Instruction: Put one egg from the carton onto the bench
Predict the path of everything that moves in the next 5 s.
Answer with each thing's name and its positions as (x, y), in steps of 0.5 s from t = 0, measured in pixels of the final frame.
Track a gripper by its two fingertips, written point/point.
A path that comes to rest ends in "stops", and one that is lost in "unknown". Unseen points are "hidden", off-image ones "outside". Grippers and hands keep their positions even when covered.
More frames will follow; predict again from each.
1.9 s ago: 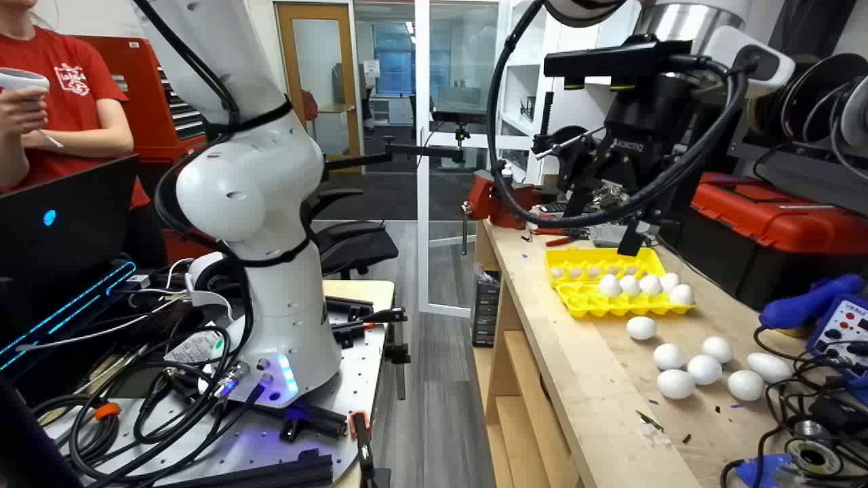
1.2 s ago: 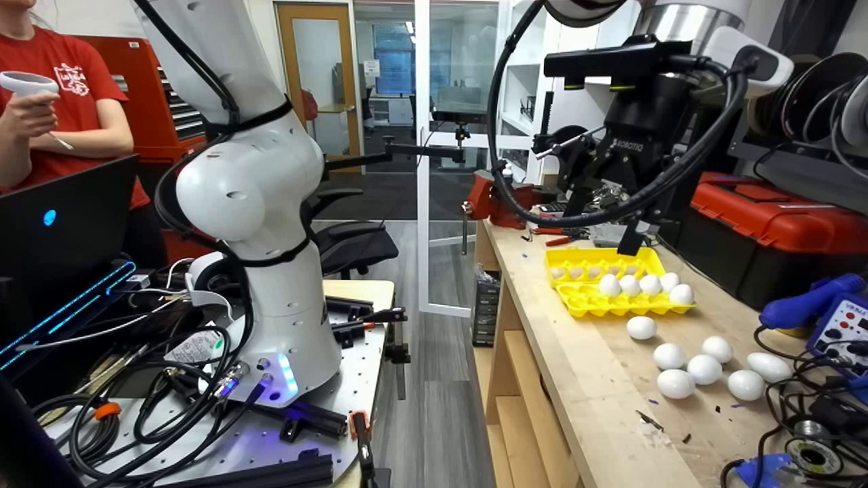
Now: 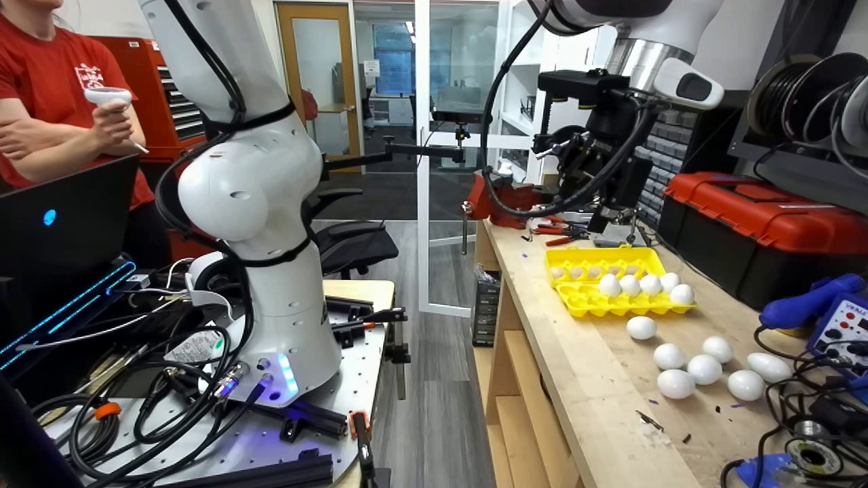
gripper: (595, 232)/(563, 208) (602, 218)/(575, 199) (605, 217)/(579, 199) (605, 217)/(579, 199) (600, 231)/(579, 212) (613, 243)/(592, 224) (625, 254)/(604, 234) (631, 256)/(610, 236) (631, 257)/(609, 237) (621, 267)/(601, 247) (620, 276)/(600, 255)

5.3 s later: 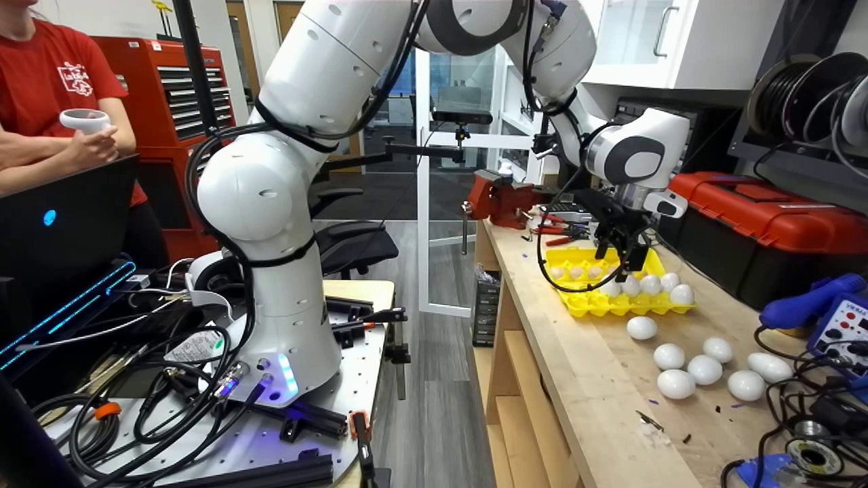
white egg: (610, 286) (610, 286) (610, 286) (610, 286) (614, 284) (625, 278) (639, 284) (655, 294) (651, 295) (652, 321) (655, 331)
gripper: (620, 281)/(600, 260) (622, 288)/(603, 267) (622, 294)/(603, 273) (617, 294)/(605, 280) (616, 292)/(606, 280) (628, 282)/(617, 270) (652, 288)/(641, 277) (664, 298)/(653, 287) (658, 294)/(649, 283) (665, 325)/(656, 313) (660, 339)/(651, 327)

